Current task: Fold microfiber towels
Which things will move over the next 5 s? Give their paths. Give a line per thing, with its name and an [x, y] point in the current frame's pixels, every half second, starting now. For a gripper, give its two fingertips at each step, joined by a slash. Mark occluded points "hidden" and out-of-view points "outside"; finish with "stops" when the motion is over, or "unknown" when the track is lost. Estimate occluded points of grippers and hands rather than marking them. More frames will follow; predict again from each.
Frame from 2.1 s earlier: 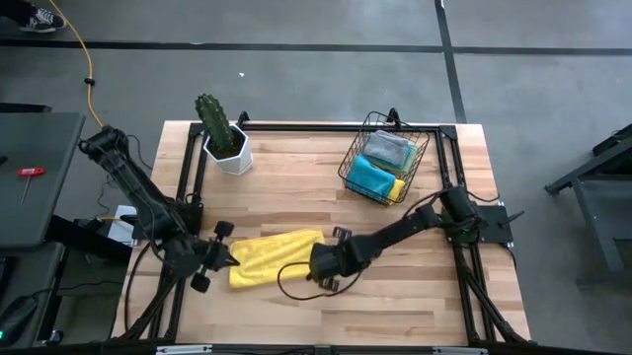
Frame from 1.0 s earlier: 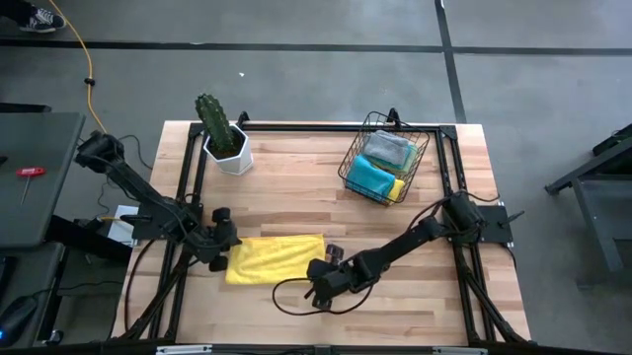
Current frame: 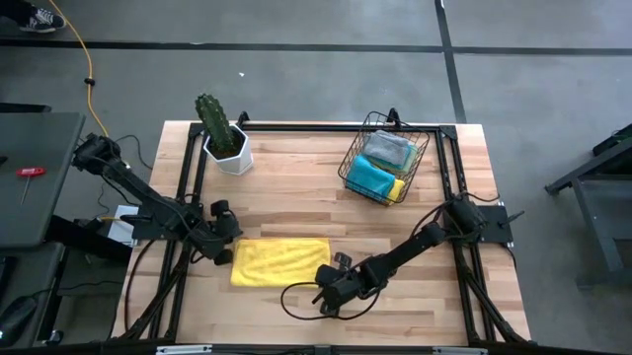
robot's left gripper: [241, 232]/[241, 232] [244, 250]/[244, 250] [243, 241]/[243, 241] [246, 242]/[246, 242] [244, 263]/[244, 263] [239, 273]/[239, 273] [231, 287]/[231, 287] [228, 300]/[226, 304] [233, 282]/[228, 295] [233, 285]/[231, 291] [233, 286]/[233, 286]
robot's right gripper: [321, 287]/[321, 287] [321, 287]/[321, 287] [323, 290]/[323, 290] [322, 289]/[322, 289] [314, 266]/[314, 266] [314, 255]/[314, 255] [314, 249]/[314, 249] [310, 254]/[310, 254] [310, 254]/[310, 254] [310, 270]/[310, 270] [320, 298]/[319, 286]

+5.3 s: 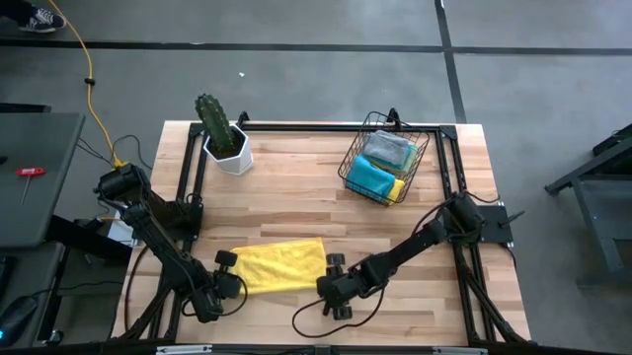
yellow microfiber towel: [278, 265] [278, 265] [278, 280] [276, 269] [275, 264] stops
robot's left gripper: [233, 286]/[232, 286] [234, 285]/[233, 285] [229, 298]/[229, 298] [230, 282]/[230, 282] [225, 262]/[225, 262] [230, 255]/[231, 257] [228, 237]/[230, 247] [239, 227]/[239, 237] [247, 207]/[246, 215] [241, 230]/[237, 236] [240, 223]/[238, 231]
robot's right gripper: [325, 296]/[323, 283] [328, 286]/[328, 283] [324, 298]/[324, 298] [319, 275]/[319, 275] [320, 261]/[320, 261] [318, 261]/[319, 260] [322, 251]/[326, 238] [359, 235]/[366, 224] [338, 237]/[344, 225] [321, 226]/[327, 213] [314, 219]/[320, 204]

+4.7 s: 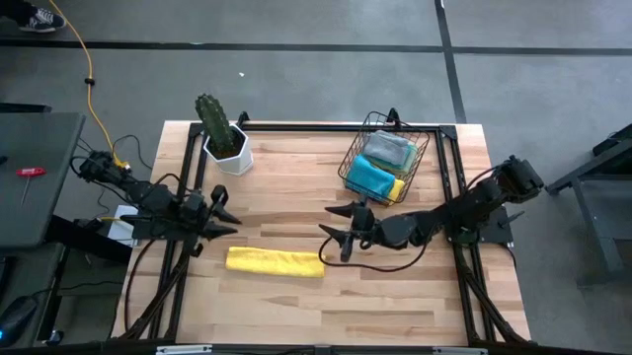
yellow microfiber towel: [275, 261] [275, 261] [275, 261] [275, 261] [275, 261] [275, 261] [275, 261] [275, 261] [284, 259] [306, 253] [325, 248]
robot's right gripper: [319, 225]/[325, 210] [313, 219]/[319, 204] [313, 217]/[319, 202] [313, 217]/[319, 202] [313, 217]/[319, 202] [312, 224]/[316, 208] [294, 247]/[300, 233] [322, 271]/[334, 265] [314, 269]/[325, 265] [325, 264]/[328, 262] [370, 243]/[371, 243]

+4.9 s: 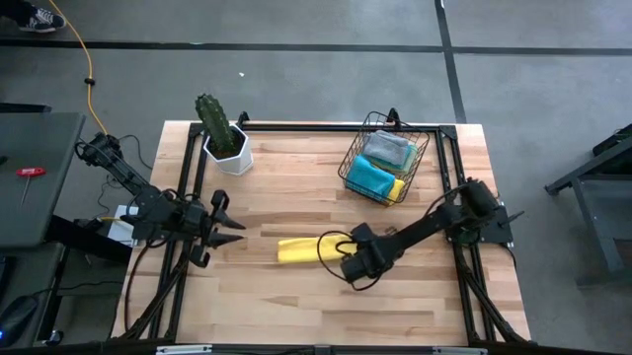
yellow microfiber towel: [324, 248] [324, 247] [318, 246] [307, 245] [297, 245] stops
robot's left gripper: [246, 230]/[244, 237] [261, 247]/[261, 248] [279, 253]/[279, 253] [280, 247]/[280, 247] [280, 247]/[280, 247] [280, 247]/[280, 247] [280, 247]/[280, 247] [276, 244]/[276, 244] [270, 227]/[270, 227] [277, 239]/[277, 239] [283, 239]/[283, 239]
robot's right gripper: [366, 245]/[367, 245] [362, 246]/[363, 246] [356, 249]/[357, 249] [326, 247]/[326, 246] [297, 246]/[298, 246] [285, 247]/[285, 247] [281, 247]/[285, 244] [274, 245]/[282, 235] [290, 250]/[298, 237] [306, 241]/[306, 240] [310, 250]/[310, 250]

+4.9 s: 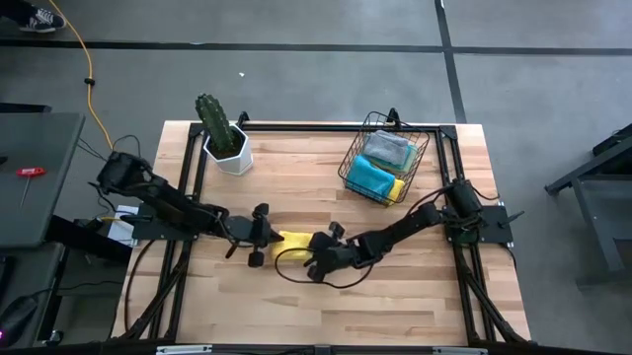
yellow microfiber towel: [294, 246] [297, 245] [297, 245] [297, 248] [297, 250] [297, 250] [297, 251] [297, 251] [303, 242] [319, 201] [335, 160]
robot's left gripper: [284, 239]/[284, 239] [283, 236]/[283, 236] [285, 239]/[285, 239] [287, 246]/[287, 246] [288, 259]/[288, 259] [284, 255]/[284, 255] [278, 251]/[278, 251] [276, 251]/[276, 251] [270, 246]/[270, 246] stops
robot's right gripper: [307, 249]/[307, 249] [313, 249]/[314, 249] [309, 253]/[309, 253] [304, 241]/[304, 241] [307, 233]/[307, 233] [317, 231]/[317, 231] [315, 253]/[326, 247] [304, 253]/[316, 247] [321, 240]/[322, 239] [334, 196]/[334, 196] [332, 154]/[333, 154]

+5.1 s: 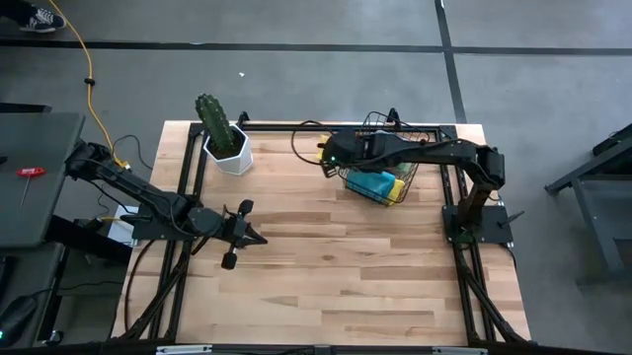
yellow microfiber towel: [339, 152] [358, 153] [371, 158] [377, 164] stops
robot's left gripper: [267, 243]/[267, 243] [267, 243]/[267, 243] [267, 243]/[267, 243] [267, 243]/[267, 243] [267, 242]/[267, 242] [263, 243]/[263, 243] [250, 210]/[250, 210] [233, 193]/[233, 193] [245, 202]/[245, 202] [247, 196]/[247, 196] [249, 203]/[249, 203]
robot's right gripper: [340, 154]/[340, 154] [377, 155]/[377, 155] [386, 168]/[386, 168] [389, 172]/[394, 171] [399, 162]/[413, 159] [354, 191]/[364, 183] [338, 211]/[340, 203] [332, 205]/[332, 205] [331, 208]/[331, 207] stops

